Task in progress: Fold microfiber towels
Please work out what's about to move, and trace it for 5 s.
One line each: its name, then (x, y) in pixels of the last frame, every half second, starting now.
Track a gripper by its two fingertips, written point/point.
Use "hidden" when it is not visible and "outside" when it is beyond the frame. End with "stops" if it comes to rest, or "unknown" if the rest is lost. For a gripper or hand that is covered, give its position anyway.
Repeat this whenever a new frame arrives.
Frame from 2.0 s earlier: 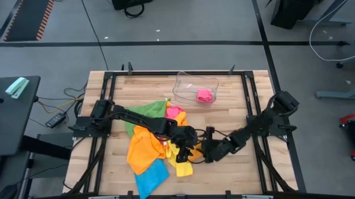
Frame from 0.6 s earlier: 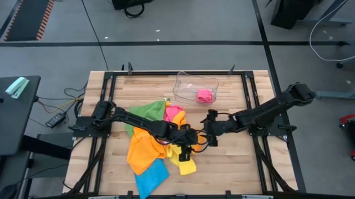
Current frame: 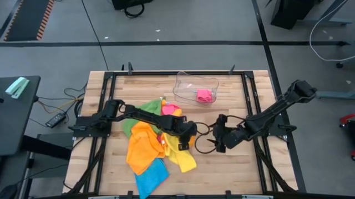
robot's left gripper: (188, 135)/(188, 139) (187, 136)/(187, 141) (195, 134)/(195, 140) (191, 134)/(191, 138) (183, 129)/(183, 133) (181, 131)/(181, 134) (181, 131)/(181, 137) (182, 132)/(182, 137) (181, 134)/(181, 138) (172, 139)/(171, 142) (175, 147)/(175, 149)
robot's right gripper: (207, 139)/(208, 127) (204, 142)/(205, 129) (204, 142)/(205, 129) (204, 142)/(205, 130) (203, 143)/(204, 130) (188, 144)/(189, 132) (186, 142)/(187, 130) (186, 140)/(187, 128) (183, 140)/(184, 127) (188, 136)/(188, 124) (187, 137)/(187, 125)

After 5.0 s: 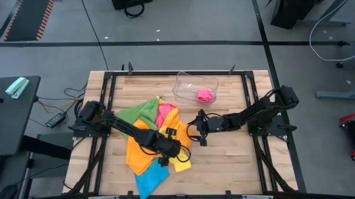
small orange towel: (184, 136) (184, 137) (187, 139) (190, 140) (196, 140) (205, 142) (212, 147) (208, 151) (206, 147) (204, 141) (201, 137)
robot's left gripper: (176, 147)/(175, 149) (170, 143)/(170, 145) (168, 143)/(167, 144) (167, 141)/(166, 142) (166, 141)/(166, 142) (166, 141)/(166, 143) (170, 142)/(169, 143) stops
robot's right gripper: (188, 136)/(187, 124) (181, 138)/(177, 126) (187, 139)/(181, 131) (189, 140)/(185, 133) (195, 136)/(195, 135) (208, 135)/(208, 133) (211, 148)/(212, 140) (204, 153)/(202, 142) (199, 143)/(199, 133) (200, 139)/(200, 129) (213, 144)/(209, 137)

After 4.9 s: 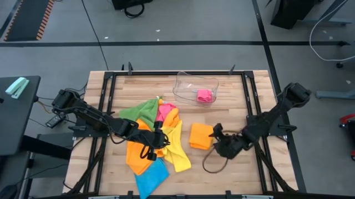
small orange towel: (201, 137) (201, 137) (200, 136) (199, 141) (202, 153) (205, 159) (206, 154) (206, 146) stops
robot's right gripper: (213, 144)/(209, 136) (210, 143)/(205, 138) (201, 142)/(199, 139) (200, 142)/(200, 142) (204, 155)/(203, 155) (207, 164)/(207, 164) (203, 146)/(203, 145) (204, 137)/(205, 132) (206, 140)/(206, 133) (207, 151)/(208, 143) (208, 152)/(209, 144)

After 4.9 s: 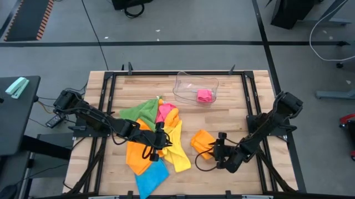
small orange towel: (205, 144) (205, 144) (209, 142) (209, 143) (209, 143) (210, 143) (210, 144) (210, 146) (211, 149) (213, 129) (213, 118)
robot's left gripper: (173, 144)/(172, 146) (173, 144)/(172, 146) (173, 144)/(173, 146) (174, 145)/(174, 147) (193, 136)/(193, 143) (207, 134)/(206, 144) (205, 133)/(204, 142) (204, 132)/(203, 139) (206, 136)/(206, 137) (208, 118)/(208, 118) (204, 126)/(204, 126)
robot's right gripper: (208, 152)/(209, 144) (208, 142)/(208, 141) (216, 130)/(216, 129) (217, 129)/(217, 129) (214, 136)/(214, 136) (213, 140)/(213, 140) (212, 141)/(212, 141) (211, 142)/(211, 142) (212, 144)/(212, 144) (219, 121)/(219, 121) (213, 125)/(213, 124)

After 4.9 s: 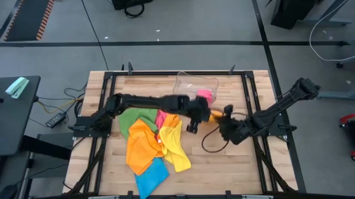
small orange towel: (214, 116) (211, 130) (209, 142) (210, 146) (211, 150) stops
robot's left gripper: (205, 118)/(205, 119) (203, 142)/(203, 143) (201, 159)/(201, 159) (200, 163)/(200, 163) (201, 163)/(201, 164) (200, 162)/(200, 162) (201, 160)/(201, 161) (202, 160)/(202, 160) (201, 161)/(201, 161) (200, 162)/(200, 163) (201, 152)/(201, 156)
robot's right gripper: (214, 119)/(214, 119) (211, 145)/(211, 145) (213, 164)/(212, 161) (214, 157)/(213, 151) (208, 152)/(208, 146) (209, 153)/(209, 148) (211, 162)/(209, 155) (210, 167)/(209, 158) (208, 168)/(207, 157) (210, 162)/(210, 161) (213, 165)/(213, 164)

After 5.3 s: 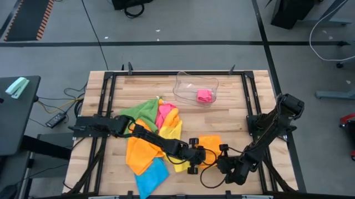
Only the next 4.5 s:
small orange towel: (209, 151) (203, 154) (201, 152) (202, 155) (205, 159) (206, 160) (205, 159) (204, 157) (202, 155) (201, 154)
robot's left gripper: (202, 157)/(202, 160) (199, 166)/(199, 167) (194, 160)/(194, 160) (192, 156)/(192, 157) (193, 154)/(193, 155) (198, 159)/(197, 165) (197, 162)/(197, 166) (191, 156)/(191, 158) (188, 154)/(188, 155) (188, 155)/(188, 156)
robot's right gripper: (213, 164)/(213, 164) (212, 162)/(211, 161) (209, 161)/(209, 161) (215, 168)/(214, 167) (219, 172)/(218, 171) (217, 170)/(216, 169) (209, 161)/(209, 160) (206, 154)/(206, 154) (204, 151)/(204, 150) (206, 151)/(205, 146)

